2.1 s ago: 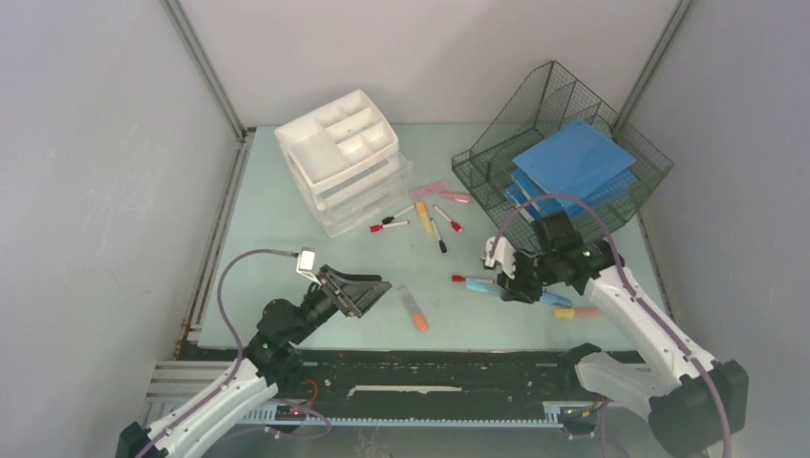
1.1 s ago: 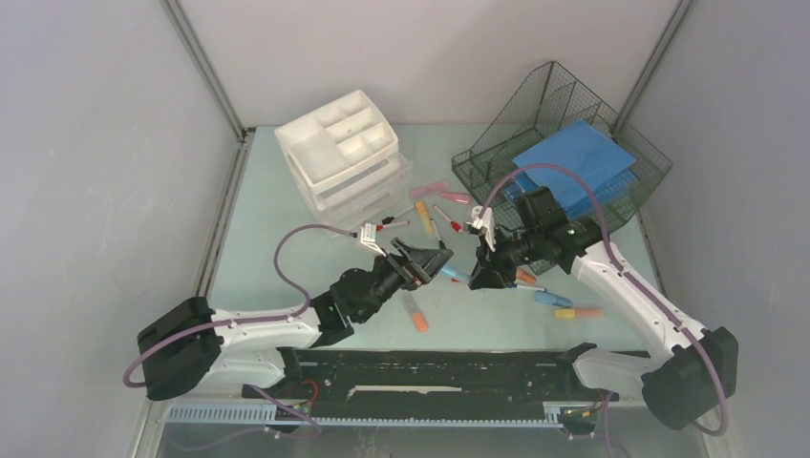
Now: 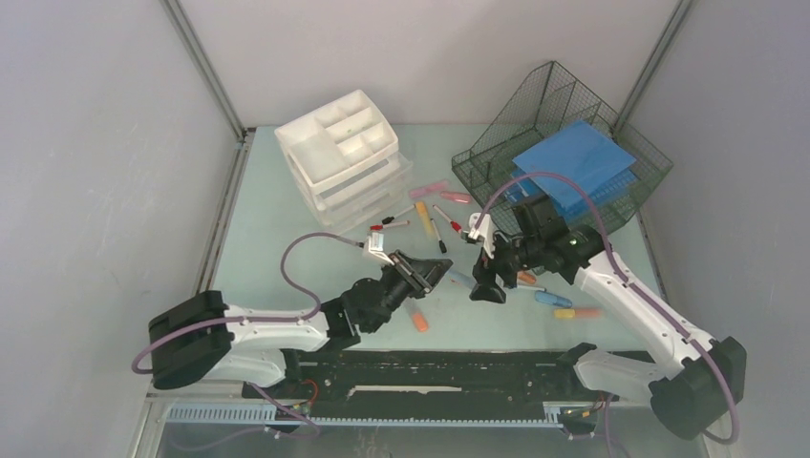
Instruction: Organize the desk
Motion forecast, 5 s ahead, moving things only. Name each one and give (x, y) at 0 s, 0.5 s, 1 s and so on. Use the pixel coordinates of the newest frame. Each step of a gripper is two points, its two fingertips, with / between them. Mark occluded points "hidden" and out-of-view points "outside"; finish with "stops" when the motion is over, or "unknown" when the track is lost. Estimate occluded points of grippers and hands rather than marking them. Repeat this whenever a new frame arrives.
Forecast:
light blue highlighter: (461, 276) hidden hidden hidden hidden hidden (371, 195) stops
robot's left gripper: (447, 261)/(449, 260) (379, 236)/(384, 237) (353, 204)/(358, 207) (350, 179)/(354, 183) (354, 175)/(357, 178) (341, 158)/(364, 178) (325, 173)/(366, 186) (361, 240)/(388, 250) (367, 272)/(389, 270) (376, 296)/(402, 289) (401, 295)/(431, 289)
robot's right gripper: (470, 296)/(475, 268) (488, 294)/(494, 262) (492, 293)/(500, 261) (493, 292)/(501, 260) (494, 290)/(503, 258) (496, 288)/(505, 256) (501, 286)/(510, 253) (496, 297)/(502, 262) (506, 298)/(517, 264) stops

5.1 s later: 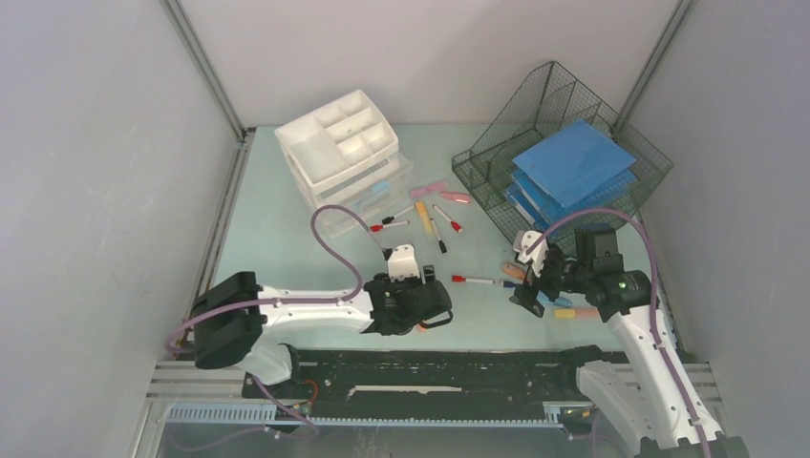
orange-capped grey highlighter: (413, 309) hidden hidden hidden hidden hidden hidden hidden hidden hidden (335, 278)
robot's left gripper: (401, 298)/(432, 293) (401, 304)/(430, 301) (399, 308)/(427, 306) (400, 309)/(425, 306) (407, 308)/(424, 306) (412, 304)/(419, 303) (412, 298)/(419, 298) (405, 295)/(411, 294) (392, 269)/(399, 268) (359, 214)/(366, 215) (360, 172)/(360, 172)

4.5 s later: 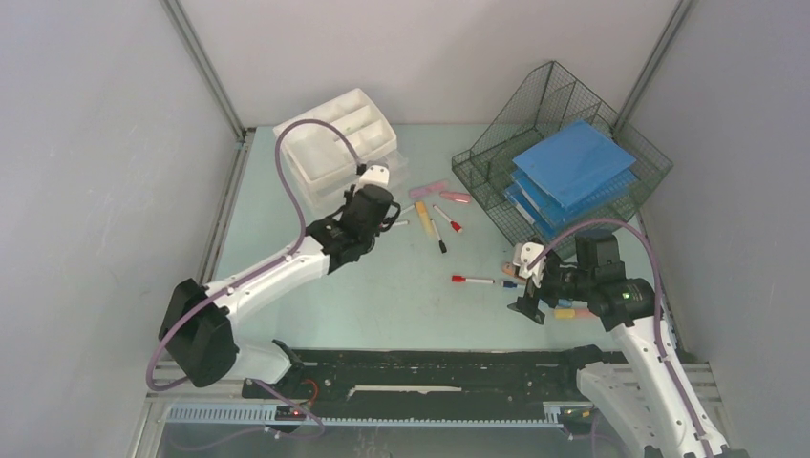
orange-capped grey highlighter: hidden (335, 278) (323, 275) (318, 273) hidden hidden hidden hidden (292, 269) (292, 269) hidden
robot's left gripper: (359, 212)/(366, 213) (359, 171)/(359, 171) (363, 204)/(372, 209) (316, 267)/(348, 267) (304, 279)/(332, 268) (296, 266)/(323, 253) (270, 256)/(295, 237) (281, 260)/(301, 244) (284, 270)/(304, 252) (292, 279)/(312, 260) (301, 277)/(303, 276)

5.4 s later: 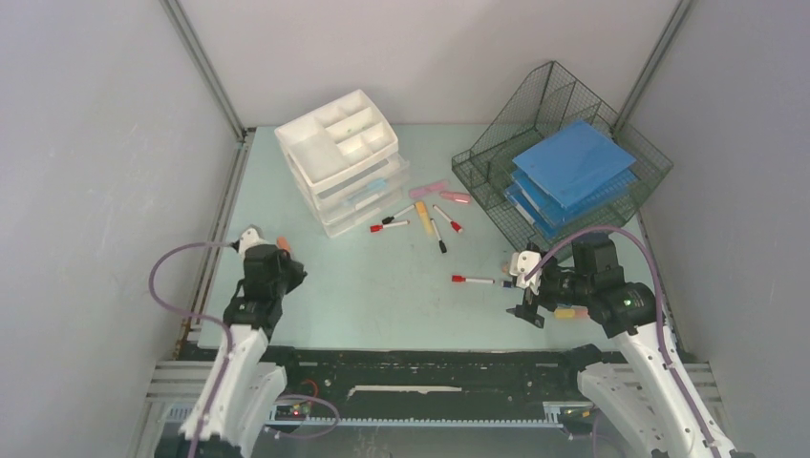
orange-capped grey highlighter: (287, 257) (325, 199) hidden hidden hidden (349, 181) stops
robot's left gripper: (299, 267)/(299, 266) (326, 225)/(327, 225) (354, 182)/(355, 182) (334, 182)/(341, 189) (330, 173)/(348, 186) (300, 195)/(341, 207) (299, 209)/(338, 219) stops
robot's right gripper: (507, 309)/(514, 270) (507, 309)/(513, 270) (507, 309)/(513, 270) (507, 309)/(513, 270) (506, 309)/(513, 270) (496, 317)/(497, 278) (438, 271)/(449, 241) (410, 218)/(422, 211) (417, 213)/(430, 210) (423, 218)/(433, 214) (428, 219)/(434, 217)

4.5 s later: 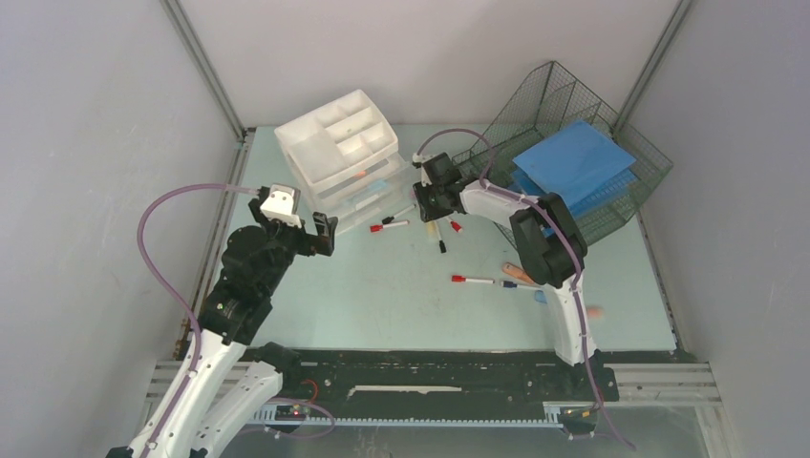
yellow highlighter: (428, 221) (432, 226) (436, 231) (440, 234) (450, 220) (444, 190) hidden hidden hidden hidden (353, 182)
robot's left gripper: (296, 208)/(335, 217) (295, 208)/(335, 217) (295, 208)/(335, 217) (294, 208)/(333, 217) (289, 207)/(330, 215) (283, 207)/(324, 213) (274, 208)/(316, 212) (251, 212)/(295, 210) stops
robot's right gripper: (424, 218)/(433, 214) (428, 220)/(435, 218) (431, 229)/(437, 226) (436, 232)/(441, 227) (449, 226)/(452, 218) (441, 190)/(443, 180) (402, 168)/(400, 158) (367, 170)/(364, 161) (360, 174)/(356, 164) (361, 182)/(353, 160) (398, 234)/(392, 207)

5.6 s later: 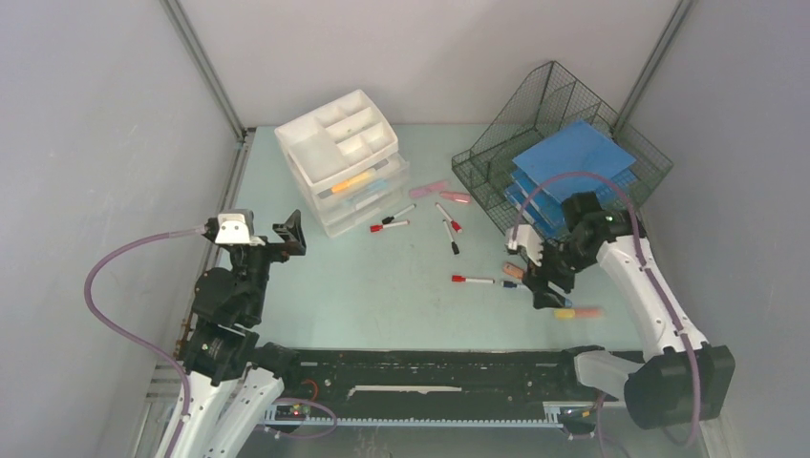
yellow-capped pink highlighter: (577, 312) hidden (577, 312) (577, 312) (577, 312) (558, 316) (498, 290) (472, 253) (475, 241) stops
robot's left gripper: (254, 210)/(297, 209) (256, 209)/(299, 209) (260, 209)/(303, 210) (262, 209)/(305, 211) (262, 209)/(305, 211) (262, 209)/(305, 211) (276, 208)/(317, 211) (336, 223)/(359, 227) (409, 248)/(428, 253) (451, 238)/(474, 239) (475, 238)/(477, 238)
robot's right gripper: (535, 306)/(538, 281) (566, 332)/(566, 306) (567, 317)/(565, 298) (569, 320)/(568, 305) (568, 320)/(566, 308) (547, 320)/(545, 312) (486, 294)/(484, 286) (454, 250)/(455, 244) (472, 231)/(473, 229) (467, 223)/(470, 221) (463, 225)/(467, 224)

